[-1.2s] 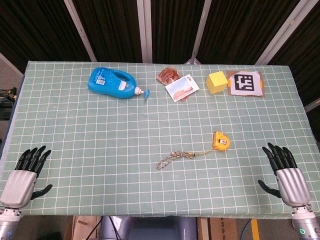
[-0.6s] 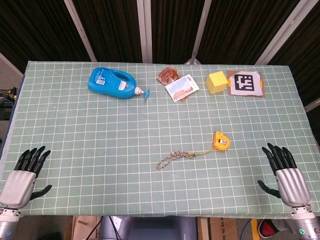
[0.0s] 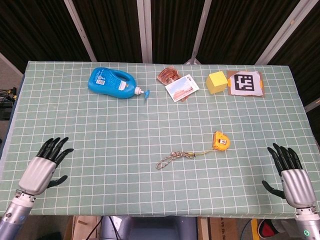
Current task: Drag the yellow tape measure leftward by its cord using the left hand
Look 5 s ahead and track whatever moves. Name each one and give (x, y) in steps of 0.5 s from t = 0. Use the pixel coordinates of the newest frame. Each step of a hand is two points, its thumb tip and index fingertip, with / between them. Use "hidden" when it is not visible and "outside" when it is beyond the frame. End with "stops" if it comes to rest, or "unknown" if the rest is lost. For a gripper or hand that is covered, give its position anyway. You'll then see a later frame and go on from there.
yellow tape measure: (221, 142) (221, 142) (221, 142) (221, 142) (221, 142) (221, 142) (221, 142) (221, 142) (221, 142) (198, 144) (160, 144)
left hand: (67, 176)/(73, 149) (105, 162)/(113, 149) (134, 166)/(140, 157) (148, 169)/(152, 163) (156, 169)/(159, 165) (158, 168)/(161, 165) (158, 167)/(161, 165) (158, 166)/(160, 164) (151, 159)/(154, 157) (125, 141)/(127, 138) (85, 130)/(86, 126)

